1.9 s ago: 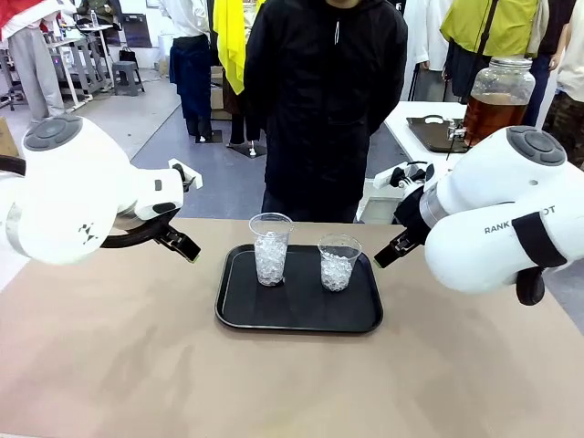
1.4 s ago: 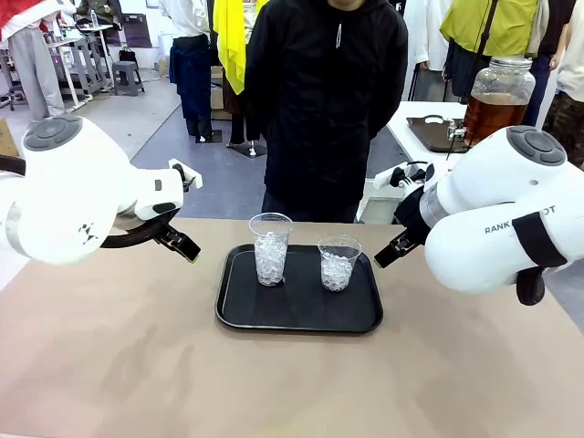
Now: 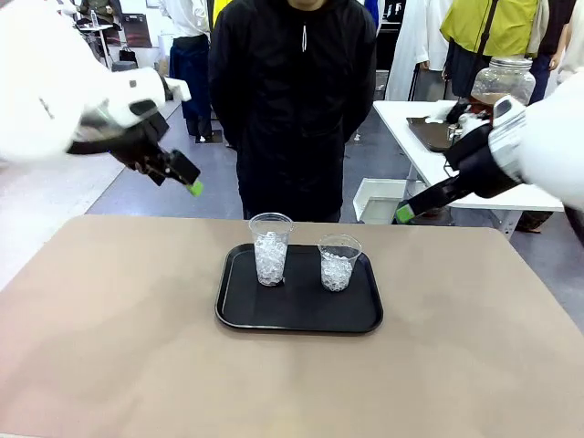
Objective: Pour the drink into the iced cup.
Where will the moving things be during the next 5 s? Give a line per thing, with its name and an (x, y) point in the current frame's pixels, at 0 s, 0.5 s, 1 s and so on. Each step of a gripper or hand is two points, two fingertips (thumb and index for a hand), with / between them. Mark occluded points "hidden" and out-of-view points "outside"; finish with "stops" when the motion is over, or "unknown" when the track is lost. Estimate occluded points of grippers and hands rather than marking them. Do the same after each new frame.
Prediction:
hand on the right: outside outside outside outside outside outside outside outside (363, 214)/(366, 219) (336, 187)/(325, 194) (313, 178)/(294, 192)
robot's left gripper: (197, 192)/(165, 181) (186, 169)/(156, 180) (182, 169)/(160, 194) (181, 171)/(159, 195) (177, 170)/(158, 199) (165, 173)/(155, 210) (172, 169)/(166, 206) stops
robot's right gripper: (423, 210)/(389, 222) (428, 198)/(406, 191) (426, 198)/(418, 178) (428, 203)/(419, 183) (419, 209)/(418, 179) (419, 212)/(426, 176) (417, 216)/(423, 180) stops

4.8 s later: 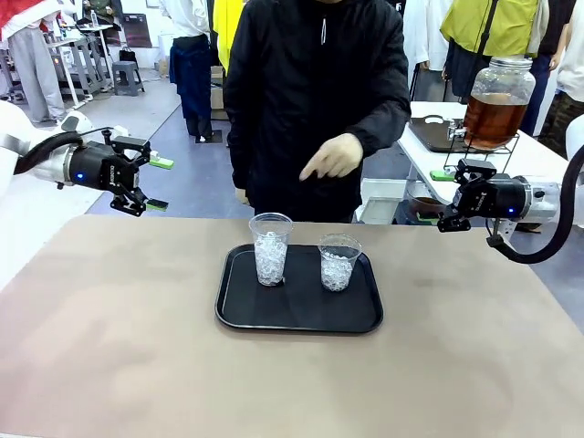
hand on the left: (247, 201)/(247, 204) (257, 189)/(256, 193) (256, 193)/(255, 197) (248, 202)/(247, 206) (236, 213)/(235, 217) (233, 214)/(231, 218) (231, 214)/(228, 218) stops
hand on the right: (319, 171)/(301, 179) (304, 190)/(284, 211) (302, 193)/(280, 214) (301, 192)/(280, 214) (302, 189)/(281, 209) (303, 187)/(282, 209) (304, 186)/(285, 210) (304, 186)/(286, 210) (305, 186)/(287, 210) (302, 185)/(283, 207) (301, 186)/(282, 208)
robot's left gripper: (172, 168)/(168, 205) (172, 168)/(168, 205) (172, 168)/(168, 205) (171, 168)/(168, 204) (169, 182)/(172, 199) (168, 193)/(174, 206) (173, 200)/(181, 204) (194, 222)/(200, 204) (201, 234)/(207, 213) (205, 237)/(211, 214) (223, 241)/(226, 215)

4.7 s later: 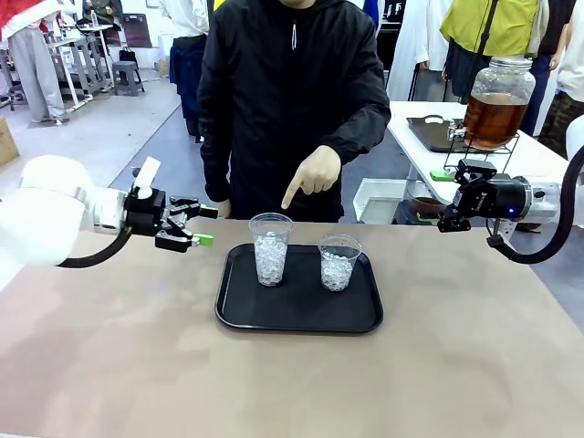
tall clear plastic cup with ice: (271, 249) (271, 249) (271, 249) (271, 249) (271, 249) (271, 249) (271, 249) (271, 249) (272, 248) (278, 228) (293, 181)
hand on the left: (228, 216)/(225, 220) (227, 217)/(224, 221) (227, 217)/(224, 221) (227, 217)/(224, 221) (228, 216)/(225, 220) (229, 216)/(226, 220) (234, 211)/(231, 215) (243, 208)/(239, 211) (248, 207)/(245, 211) (254, 206)/(251, 210) (260, 208)/(257, 212)
hand on the right: (302, 185)/(283, 207) (300, 187)/(281, 209) (299, 189)/(280, 210) (299, 190)/(280, 211) (332, 183)/(330, 193) (342, 212)/(344, 216) outside outside (360, 220)/(363, 224) (365, 220)/(369, 224) (369, 221)/(372, 224)
robot's left gripper: (213, 241)/(218, 214) (228, 242)/(229, 217) (238, 250)/(240, 226) (250, 252)/(252, 230) (258, 256)/(260, 234) (262, 258)/(266, 236) (268, 261)/(273, 239) (275, 261)/(277, 238) (279, 259)/(280, 242) (283, 240)/(284, 224) (300, 188)/(300, 176)

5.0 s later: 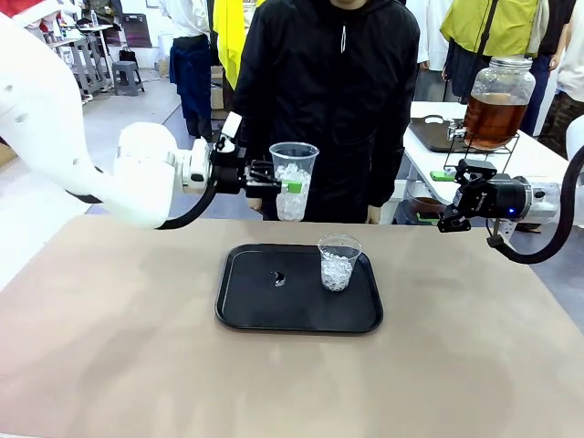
hand on the left: (260, 208)/(257, 212) (257, 210)/(255, 214) (249, 212)/(248, 216) (243, 210)/(242, 214) (245, 206)/(245, 209) (255, 203)/(254, 207) (258, 204)/(257, 208) (256, 206)/(255, 210) (251, 205)/(251, 209) (247, 204)/(247, 209) (247, 205)/(246, 210)
hand on the right: (369, 221)/(372, 224) (364, 222)/(370, 225) (334, 172)/(344, 184) (303, 144)/(322, 162) (282, 149)/(304, 163) (281, 150)/(294, 162) (282, 151)/(293, 162) (282, 150)/(291, 161) (281, 149)/(290, 160) stops
robot's left gripper: (300, 188)/(300, 176) (301, 185)/(300, 173) (301, 185)/(300, 174) (301, 185)/(300, 174) (301, 185)/(300, 174) (301, 185)/(300, 174) (301, 185)/(300, 174) (300, 185)/(299, 173) (286, 185)/(284, 169) (241, 196)/(241, 180) (195, 218)/(201, 197)

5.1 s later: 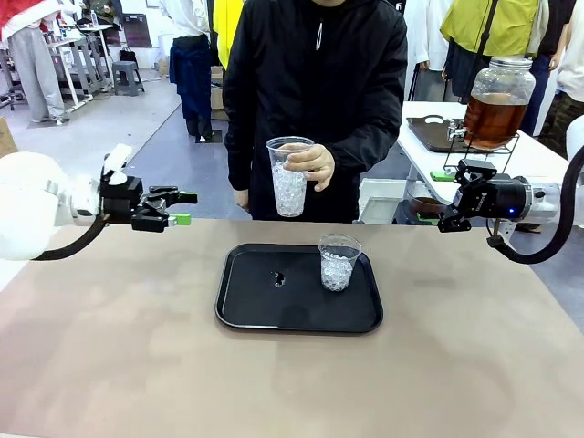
tall clear plastic cup with ice: (289, 176) (287, 177) (312, 170) (341, 164) (382, 158) (423, 152) (433, 152) (441, 151) stops
hand on the left: (246, 205)/(246, 210) (245, 207)/(244, 212) (244, 213)/(241, 219) (256, 214)/(252, 220) (325, 193)/(319, 201) (393, 172)/(387, 181) (425, 127)/(423, 134) (457, 99)/(459, 107) (464, 109)/(463, 118) (471, 109)/(469, 118) (475, 111)/(472, 120)
hand on the right: (278, 147)/(287, 158) (275, 149)/(284, 159) (303, 146)/(315, 156) (334, 142)/(348, 153) (380, 136)/(392, 147) (426, 130)/(436, 141) (434, 130)/(444, 139) (440, 129)/(451, 136) stops

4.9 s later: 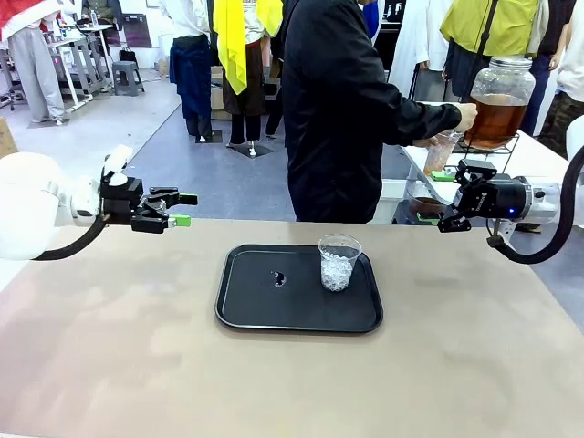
tall clear plastic cup with ice: (441, 151) (441, 151) (441, 151) (441, 151) (441, 151) (439, 151) (434, 151) (430, 151) (409, 148) (422, 117) (438, 111)
hand on the left: (475, 110)/(472, 120) (476, 111)/(472, 120) (476, 111)/(473, 120) (477, 111)/(472, 120) (475, 109)/(471, 119) (472, 108)/(470, 119) (464, 110)/(467, 121) (457, 112)/(464, 122) (425, 149)/(428, 158) (390, 185)/(388, 195) (369, 206)/(364, 216)
hand on the right: (440, 130)/(448, 139) (440, 130)/(448, 139) (440, 130)/(448, 139) (440, 130)/(448, 139) (440, 130)/(448, 139) (439, 130)/(447, 139) (436, 131)/(445, 141) (433, 132)/(443, 143) (410, 129)/(418, 138) (424, 101)/(430, 110) (438, 96)/(445, 105)

